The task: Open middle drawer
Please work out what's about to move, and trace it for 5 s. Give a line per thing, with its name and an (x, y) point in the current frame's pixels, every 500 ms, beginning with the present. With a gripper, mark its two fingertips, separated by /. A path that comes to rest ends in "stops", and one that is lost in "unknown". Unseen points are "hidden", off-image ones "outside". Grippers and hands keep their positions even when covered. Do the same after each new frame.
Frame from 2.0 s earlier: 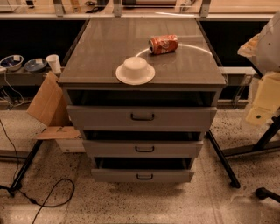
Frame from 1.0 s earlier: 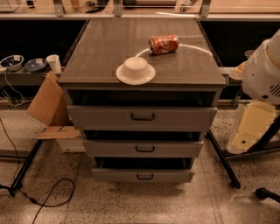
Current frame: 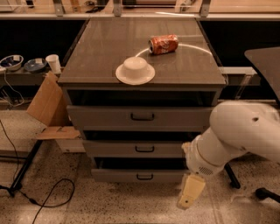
robot gripper: (182, 208)/(183, 146) (164, 214)/(175, 160) (156, 213)/(171, 164) (154, 211)/(171, 163) (153, 205)/(173, 164) (154, 196)/(176, 167) (154, 187)/(179, 169) (154, 187)/(179, 170) (150, 183)/(175, 169) (142, 177)/(166, 164) (129, 169)/(155, 157)

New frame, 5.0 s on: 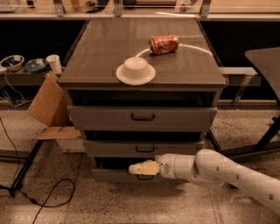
robot gripper: (129, 169)/(155, 157) (122, 162)/(148, 152) (121, 151)/(147, 147) (126, 147)/(154, 147) (131, 143)/(158, 145) (134, 139)/(161, 144) (136, 136)/(162, 142) (137, 135)/(164, 142) (137, 135)/(165, 143) (138, 136)/(165, 144) (138, 137)/(166, 146)

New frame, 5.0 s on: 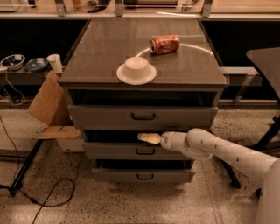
grey drawer with black handle: (143, 144) (143, 146) (143, 149) (143, 153) (143, 157) (143, 162) (143, 165) (143, 168) (143, 169) stops
robot gripper: (138, 137)/(166, 146) (139, 138)/(166, 149) (138, 142)/(167, 153) (137, 149)/(167, 159) (135, 156)/(168, 167) (136, 161)/(168, 174) (136, 167)/(170, 180) (136, 171)/(170, 184) (136, 173)/(171, 186) (137, 174)/(171, 187) (139, 177)/(172, 190)

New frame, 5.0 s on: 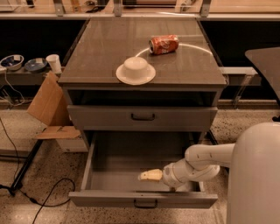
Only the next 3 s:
robot gripper: (139, 177)/(172, 190) (140, 181)/(173, 193) (140, 188)/(174, 196) (143, 188)/(176, 196) (143, 190)/(177, 197) (142, 192)/(176, 199) (140, 194)/(175, 200)

